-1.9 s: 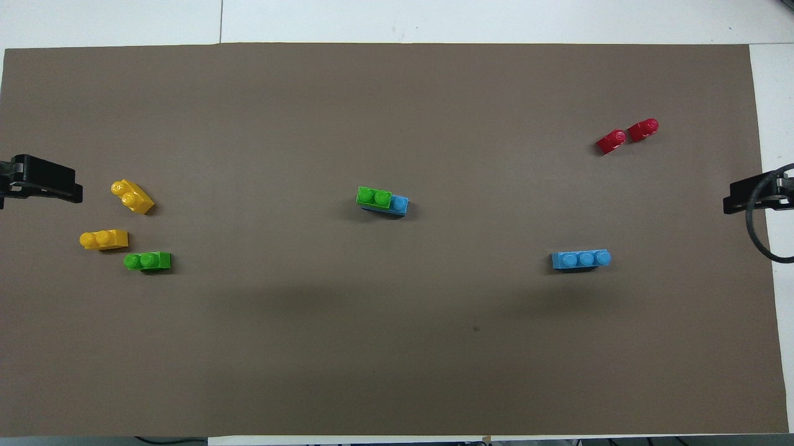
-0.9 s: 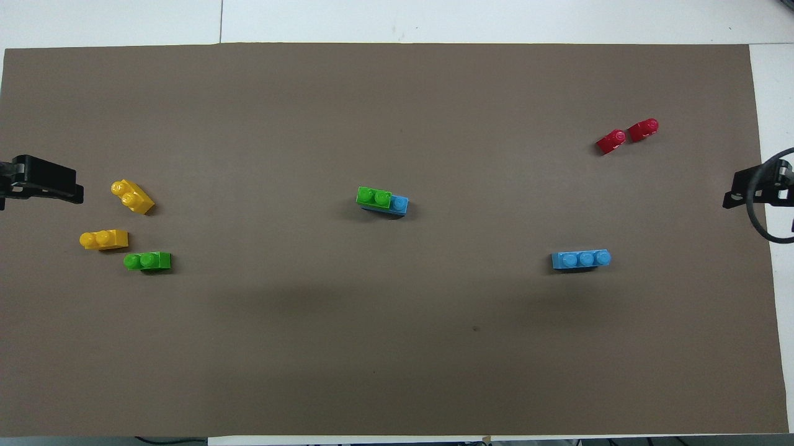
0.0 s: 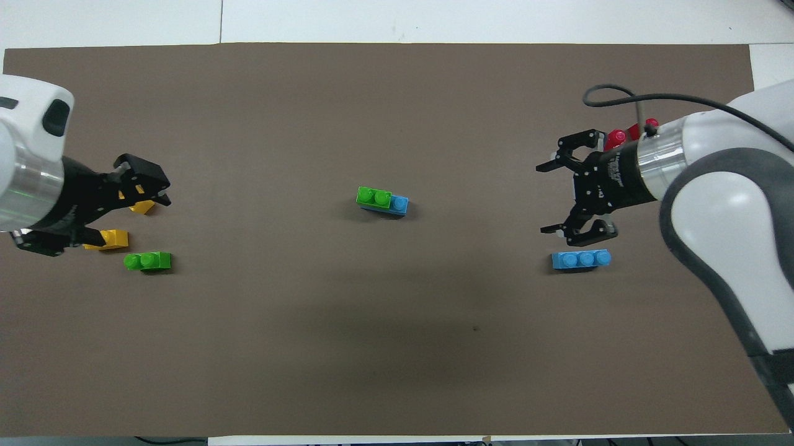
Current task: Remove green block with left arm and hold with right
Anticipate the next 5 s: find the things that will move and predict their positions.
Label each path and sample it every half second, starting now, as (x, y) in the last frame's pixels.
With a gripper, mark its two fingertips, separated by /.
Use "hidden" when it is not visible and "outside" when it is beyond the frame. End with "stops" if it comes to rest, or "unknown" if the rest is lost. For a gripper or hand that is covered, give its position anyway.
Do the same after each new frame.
robot's left gripper: (164, 198)/(103, 236) (234, 191)/(206, 249) (284, 199)/(272, 257) (324, 191)/(321, 245) (349, 175)/(347, 227) (363, 174)/(361, 222) (361, 171)/(362, 218) (363, 177)/(364, 222) (363, 182)/(366, 226) (365, 191)/(366, 208) (365, 189)/(366, 206)
robot's right gripper: (542, 228)/(537, 172) (486, 217)/(487, 168) (465, 218)/(463, 172) (439, 209)/(439, 163) (421, 210)/(423, 166) (406, 219)/(407, 176) (397, 220)/(398, 178) (386, 215)/(386, 194) (387, 211)/(387, 195) stops

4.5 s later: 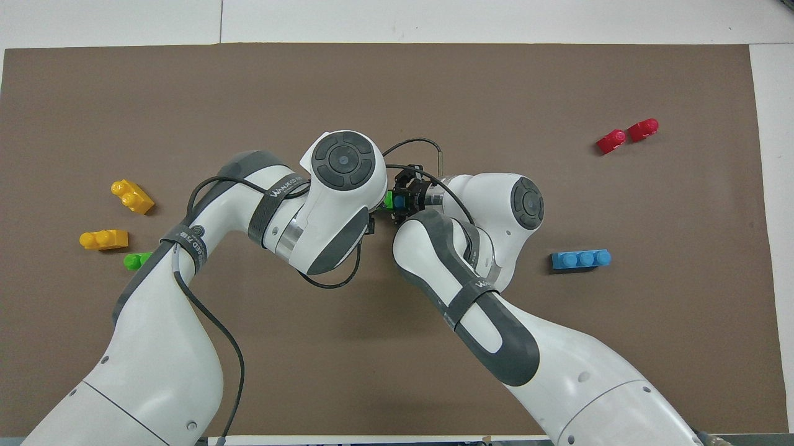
green toy block: (376, 198) (376, 195) (316, 186) (254, 178) (211, 191) (190, 213) stops
blue toy block: (386, 202) (386, 201) (399, 196) (416, 189) (480, 167) (565, 180) (574, 189) stops
robot's left gripper: (365, 191)/(366, 208) (364, 187)/(365, 205) (313, 166)/(315, 185) (239, 167)/(232, 184) (192, 187)/(179, 200) (188, 198)/(175, 209) (195, 202)/(182, 213) (192, 203)/(179, 214) (200, 195)/(165, 222) (176, 176)/(137, 209) (141, 156)/(90, 187)
robot's right gripper: (389, 209)/(389, 193) (388, 207)/(388, 191) (388, 208)/(389, 192) (428, 194)/(425, 178) (524, 175)/(520, 158) (567, 187)/(562, 171) (576, 197)/(571, 182) (576, 200)/(571, 184) (573, 207)/(562, 174) (583, 201)/(566, 155) (619, 192)/(583, 144)

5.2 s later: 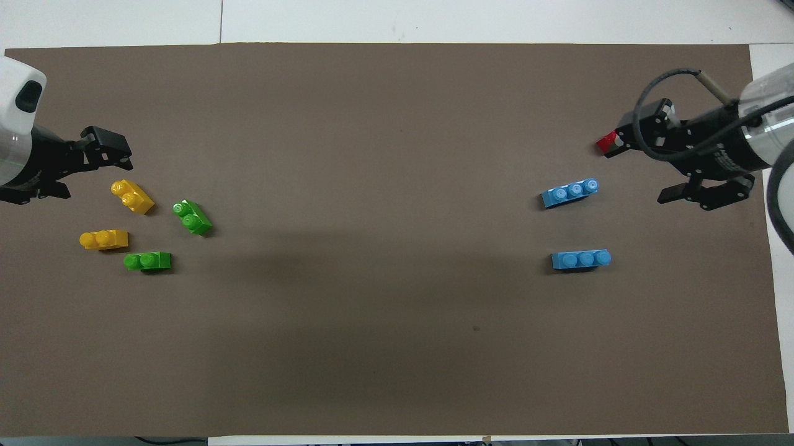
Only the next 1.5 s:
robot's left gripper: (124, 163)/(66, 189) (93, 193)/(21, 204) (81, 191)/(7, 201) (84, 191)/(13, 202)
robot's right gripper: (659, 195)/(611, 154) (757, 217)/(686, 200) (781, 226)/(708, 211) (783, 232)/(710, 217)

